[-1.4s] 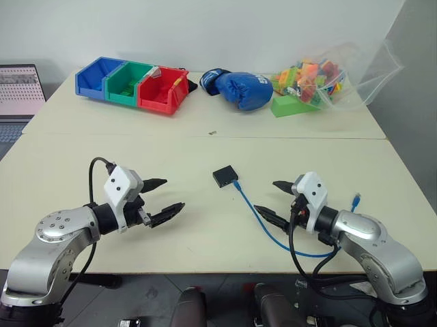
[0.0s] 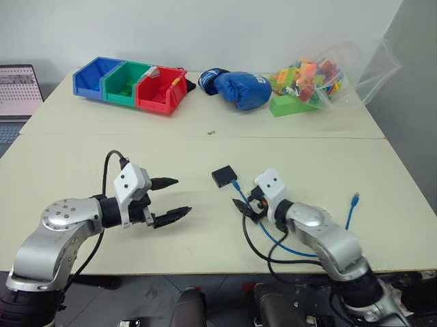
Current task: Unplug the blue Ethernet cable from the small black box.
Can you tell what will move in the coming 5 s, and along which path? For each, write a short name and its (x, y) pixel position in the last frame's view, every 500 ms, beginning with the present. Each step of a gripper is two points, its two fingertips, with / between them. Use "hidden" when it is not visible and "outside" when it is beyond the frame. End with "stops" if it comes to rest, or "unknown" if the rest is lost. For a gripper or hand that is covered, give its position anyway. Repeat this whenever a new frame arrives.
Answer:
small black box: (225, 176) (220, 178) (214, 181) (206, 185) (203, 189) (203, 191) (205, 202) (205, 203) (205, 203) (204, 207) (204, 211)
blue Ethernet cable: (299, 229) (300, 226) (301, 222) (303, 215) (303, 215) (303, 216) (302, 222) (302, 223) (302, 223) (301, 226) (300, 227)
left gripper: (179, 181)/(192, 208) (184, 178)/(196, 203) (189, 176)/(199, 196) (199, 175)/(209, 193) (199, 179)/(207, 191) (204, 186)/(207, 192) (206, 198)/(208, 203) (206, 199)/(208, 205) (206, 199)/(208, 205) (206, 204)/(207, 210) (205, 207)/(206, 213)
right gripper: (251, 184)/(232, 199) (241, 179)/(229, 190) (233, 176)/(229, 183) (223, 173)/(223, 179) (220, 176)/(221, 182) (221, 175)/(221, 186) (226, 177)/(222, 205) (226, 183)/(220, 207) (223, 187)/(216, 208) (220, 195)/(217, 204) (221, 199)/(220, 203)

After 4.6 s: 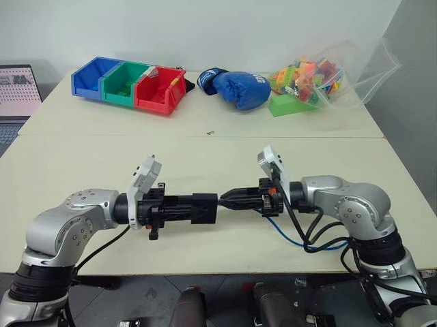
small black box: (204, 208) (203, 211) (203, 211) (204, 210) (205, 211) (205, 211) (195, 211) (195, 193) (187, 177) (177, 164) (167, 151)
blue Ethernet cable: (300, 226) (300, 228) (302, 228) (303, 226) (304, 226) (304, 227) (319, 233) (337, 208) stops
left gripper: (206, 205)/(206, 211) (205, 207)/(206, 213) (205, 208)/(206, 214) (206, 206)/(206, 213) (206, 206)/(207, 213) (206, 207)/(207, 214) (197, 208)/(199, 214) (195, 189)/(198, 196) (177, 178)/(185, 185) (154, 171)/(169, 180) (130, 165)/(152, 175)
right gripper: (220, 197)/(218, 202) (221, 200)/(221, 203) (224, 195)/(221, 208) (219, 199)/(216, 212) (220, 202)/(218, 208) (220, 202)/(218, 208) (244, 198)/(242, 202) (279, 152)/(276, 155) (278, 155)/(268, 165) (274, 160)/(262, 173) (270, 164)/(255, 181)

